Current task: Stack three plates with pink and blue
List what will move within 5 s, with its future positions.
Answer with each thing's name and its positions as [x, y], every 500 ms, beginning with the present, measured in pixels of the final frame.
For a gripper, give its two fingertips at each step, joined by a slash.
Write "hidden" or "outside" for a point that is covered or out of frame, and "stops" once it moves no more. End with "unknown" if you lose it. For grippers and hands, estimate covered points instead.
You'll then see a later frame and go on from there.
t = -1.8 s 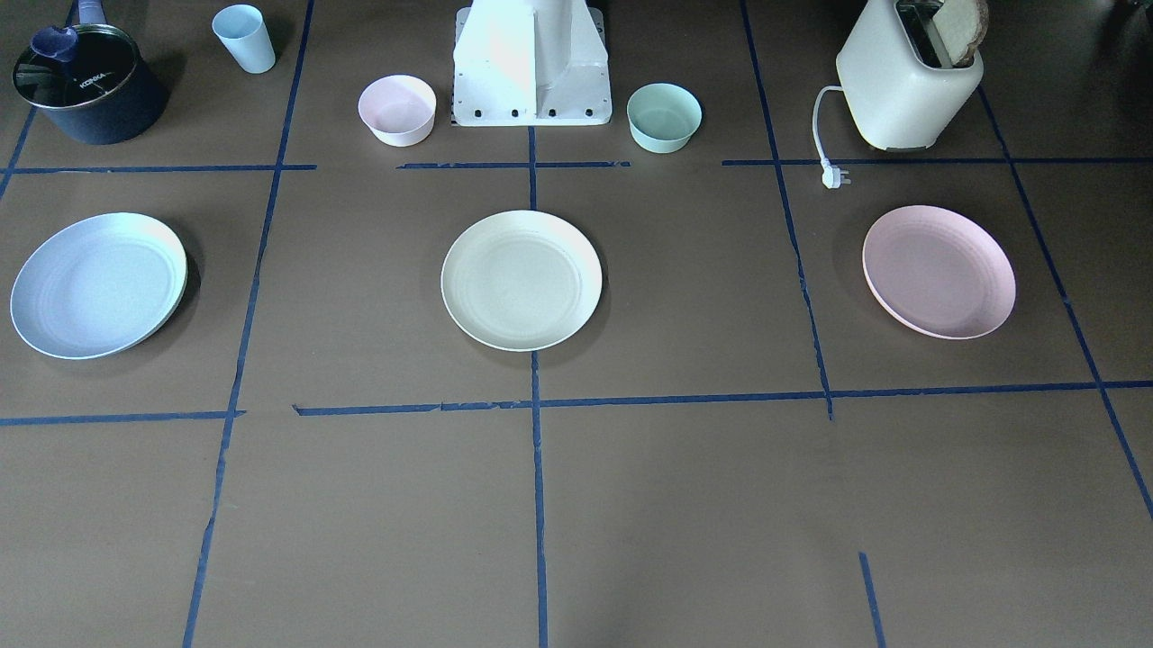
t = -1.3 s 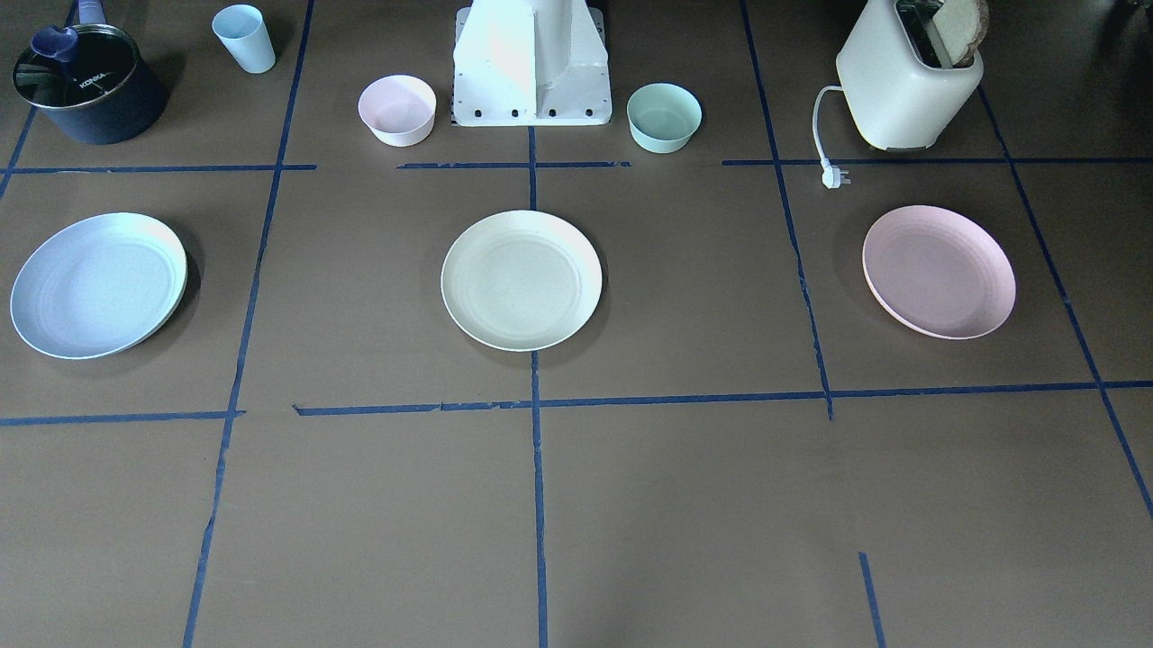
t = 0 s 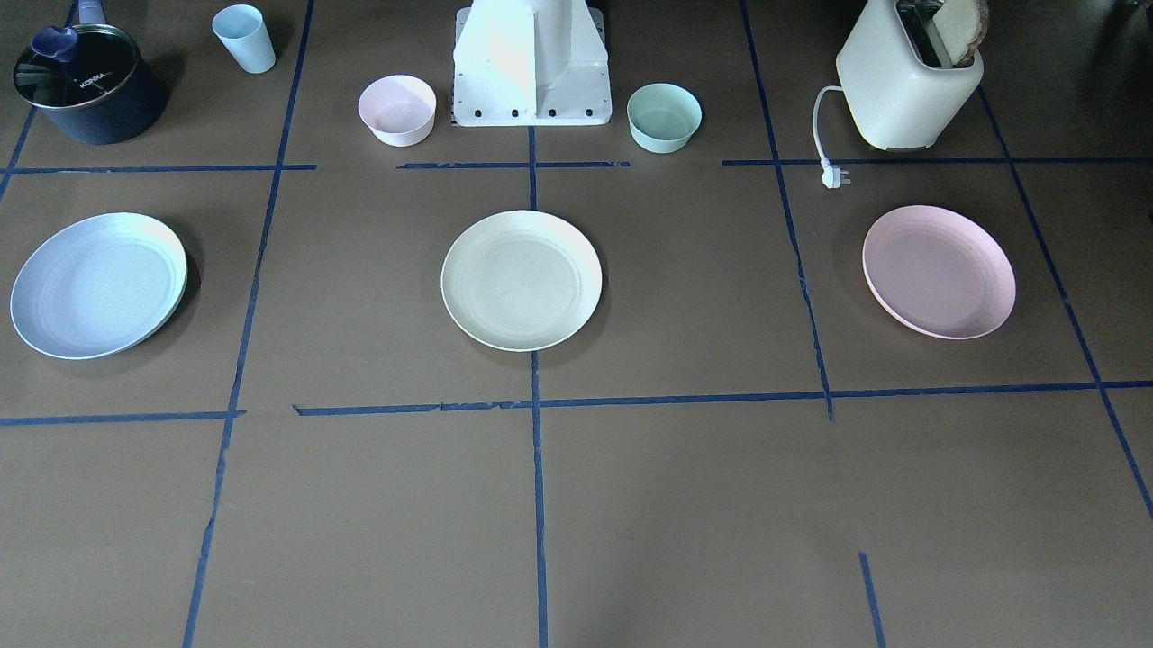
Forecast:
pink plate: [939, 272] [939, 272] [939, 272] [939, 272] [939, 272] [941, 273] [946, 276] [950, 279] [914, 293] [825, 320] [736, 337]
robot's left gripper: outside/[1151, 225] [1125, 254]/[1072, 254] [1053, 271]/[1005, 272] [1034, 271]/[987, 273] [1026, 271]/[984, 273] [1015, 273]/[986, 274] [1000, 274]/[996, 274] [1011, 263]/[1008, 263] [1007, 285]/[1005, 285] [941, 309]/[939, 310] [790, 310]/[788, 311]

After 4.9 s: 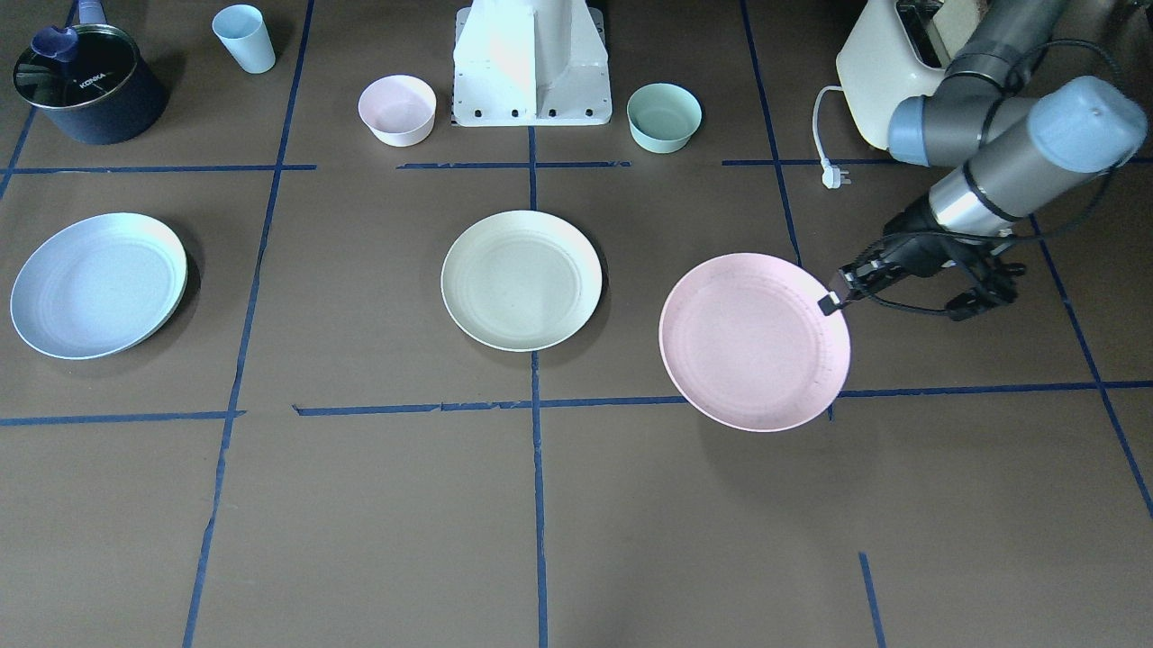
pink plate: [755, 342] [665, 317] [574, 292] [525, 273] [520, 261] [520, 270] stops
robot's left gripper: [823, 312]/[821, 313] [676, 291]/[673, 291] [608, 261]/[606, 262] [592, 247]/[589, 248] [586, 238]/[584, 239] [607, 230]/[574, 236] [645, 195]/[591, 206] [686, 174]/[628, 183] [732, 156]/[674, 162] [746, 144]/[688, 148] [752, 142]/[695, 147]
robot's right gripper: outside outside outside outside outside outside outside outside [4, 297]/outside [19, 296]/outside [28, 297]/outside

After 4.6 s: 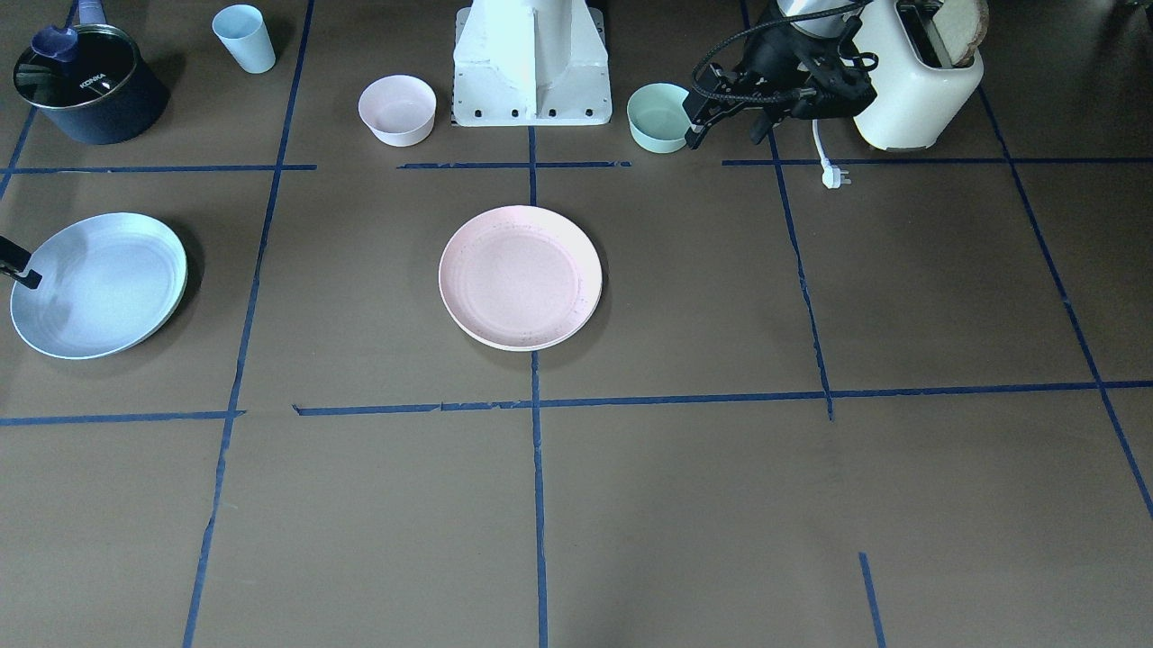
light blue plate: [99, 284] [104, 282] [108, 281] [130, 281] [218, 291] [306, 302] [397, 298] [491, 273] [520, 262] [521, 266] [522, 272]
robot's left gripper: [747, 143]/[690, 147] [754, 142]/[697, 147] [757, 141]/[699, 146] [774, 141]/[717, 148] [874, 166]/[812, 170] [1038, 195]/[968, 193] outside/[1090, 216] outside/[1111, 220] stops
robot's right gripper: [23, 296]/outside [28, 298]/outside [28, 297]/[20, 297] [22, 290]/[19, 291] [54, 300]/[52, 300] [183, 308]/[181, 309] [331, 303]/[328, 303] [428, 271]/[425, 271] [442, 261]/[439, 261] [453, 259]/[428, 261] [413, 279]/[350, 280]

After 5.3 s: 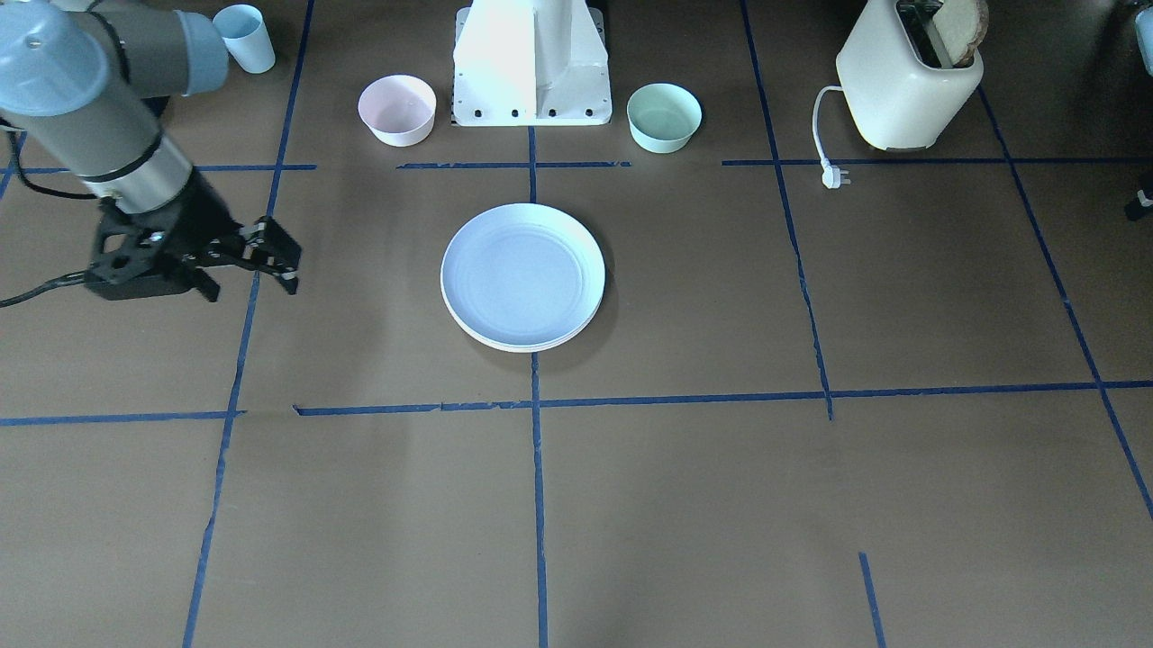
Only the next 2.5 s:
robot's left gripper: outside/[1128, 217] outside outside stops
robot's right gripper: [292, 299]/[219, 307] [23, 300]/outside outside outside outside outside

